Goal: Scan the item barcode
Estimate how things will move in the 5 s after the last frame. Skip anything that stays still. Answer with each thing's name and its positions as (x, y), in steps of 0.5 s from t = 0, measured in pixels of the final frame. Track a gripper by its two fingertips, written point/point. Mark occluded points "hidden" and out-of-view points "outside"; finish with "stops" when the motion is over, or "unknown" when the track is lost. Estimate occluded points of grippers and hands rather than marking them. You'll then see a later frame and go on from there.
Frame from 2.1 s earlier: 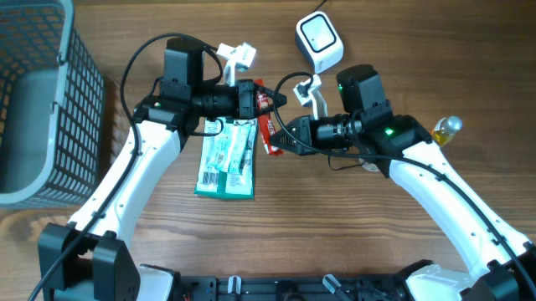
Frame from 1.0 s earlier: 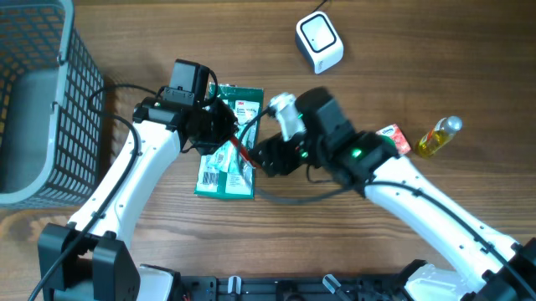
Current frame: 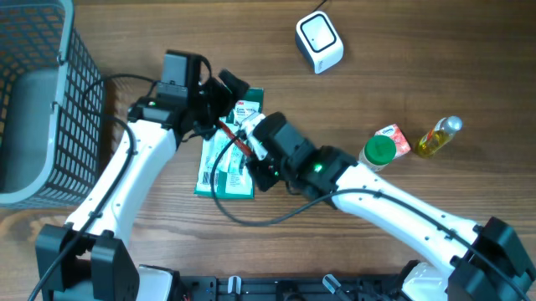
red stick sachet: (236, 140) (261, 141) (261, 147) (266, 160) (267, 163) (267, 163) (292, 110) (317, 57) hidden hidden hidden
robot's left gripper: (224, 118)/(247, 87) (174, 93)/(184, 56) (134, 114)/(153, 77) stops
robot's right gripper: (250, 160)/(251, 159) (275, 163)/(275, 163) (278, 172)/(278, 172) (283, 183)/(283, 183) (284, 186)/(284, 186) (284, 185)/(283, 185) (279, 167)/(279, 167) (323, 84)/(323, 84) (332, 51)/(332, 51) (333, 55)/(334, 55) (328, 71)/(328, 71)

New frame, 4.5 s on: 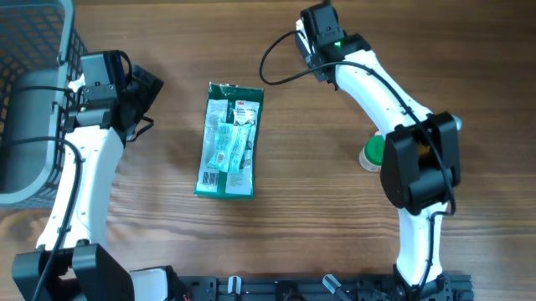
red stick sachet: hidden hidden hidden hidden hidden (402, 147) hidden hidden hidden (399, 105) hidden
robot's right gripper: (333, 55)/(334, 55) (328, 71)/(328, 71) (320, 74)/(320, 74) (373, 68)/(374, 68) (397, 136)/(401, 136) (380, 134)/(398, 134) (390, 143)/(403, 145) (391, 147)/(403, 149) (393, 131)/(393, 131) (394, 113)/(394, 113) (389, 135)/(398, 134)

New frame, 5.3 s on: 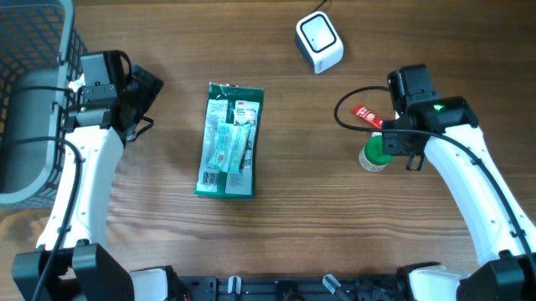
green 3M package: (229, 140) (229, 140) (229, 140) (229, 140) (229, 140) (229, 140) (229, 140) (229, 140) (244, 152) (250, 158) (250, 159)
small light teal packet: (229, 148) (229, 148) (229, 148) (229, 148) (229, 148) (229, 148) (229, 148) (229, 148) (245, 160) (251, 165) (249, 166)
robot's left gripper: (131, 116)/(151, 81) (131, 116)/(151, 81) (131, 116)/(151, 81) (131, 116)/(151, 81) (131, 116)/(151, 81) (132, 118)/(153, 82) (164, 110)/(169, 107) (203, 136)/(209, 135) (226, 148)/(232, 147) (231, 153)/(236, 153) (221, 136)/(222, 136)
robot's right gripper: (399, 142)/(412, 142) (337, 126)/(351, 128) (241, 139)/(276, 139) (243, 156)/(278, 157) (244, 155)/(279, 155) (244, 155)/(279, 155) (244, 154)/(279, 155) (247, 152)/(282, 155) (254, 147)/(288, 153) (248, 151)/(279, 160) (257, 156)/(274, 160)

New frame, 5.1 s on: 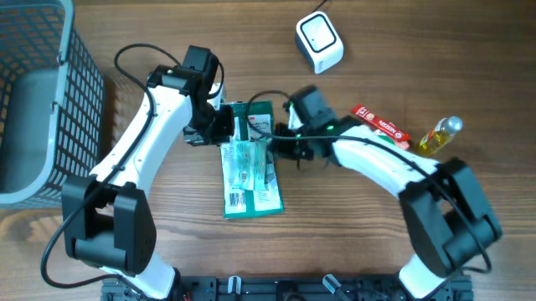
robot's left gripper: (227, 140)/(227, 140) (238, 177)/(238, 177) (238, 167)/(238, 167) (249, 182)/(249, 182) (251, 176)/(251, 176) (251, 174)/(251, 174) (249, 182)/(249, 182) (236, 199)/(236, 199) (240, 157)/(240, 157) stops
robot's right gripper: (269, 148)/(270, 149) (260, 142)/(260, 142) (260, 143)/(260, 143) (260, 145)/(260, 145) (262, 153)/(262, 153) (255, 153)/(255, 153) (256, 156)/(256, 156) (256, 156)/(256, 156) (256, 156)/(256, 156) (261, 156)/(261, 156) (258, 174)/(258, 174)

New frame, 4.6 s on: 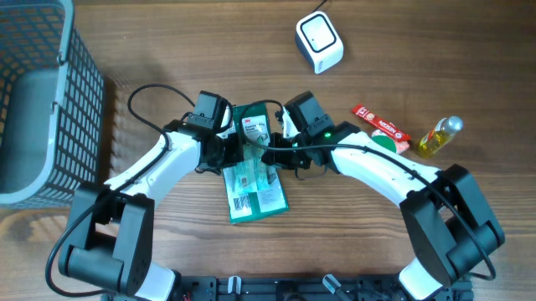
robot's left gripper: (238, 158)/(238, 158) (237, 157)/(238, 157) (238, 158)/(238, 158) (237, 158)/(237, 158) (237, 158)/(238, 158) (237, 158)/(237, 158) (237, 158)/(237, 157) (237, 157)/(237, 157) (229, 142)/(230, 142) (187, 145)/(188, 145) (213, 163)/(213, 163)
robot's right gripper: (263, 160)/(263, 160) (259, 175)/(259, 175) (270, 184)/(270, 184) (267, 167)/(268, 167) (265, 187)/(265, 187) (263, 186)/(264, 186) (261, 172)/(261, 172) (271, 178)/(271, 178) (271, 178)/(273, 179) (264, 166)/(280, 168) (282, 152)/(297, 154)

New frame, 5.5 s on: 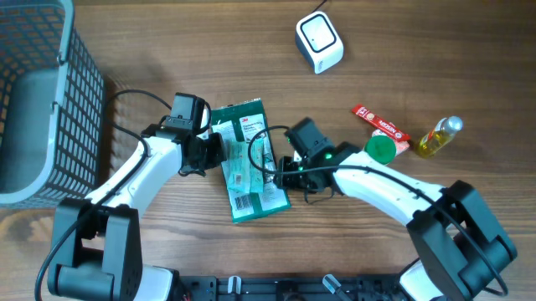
robot's right gripper: (275, 180)/(291, 183) (252, 194)/(267, 195) (272, 185)/(288, 188) (257, 194)/(272, 196) (267, 191)/(282, 195) (264, 191)/(274, 194) (258, 163)/(269, 166) (252, 157)/(262, 159) (252, 159)/(259, 161) (248, 159)/(249, 159) (254, 158)/(255, 159)

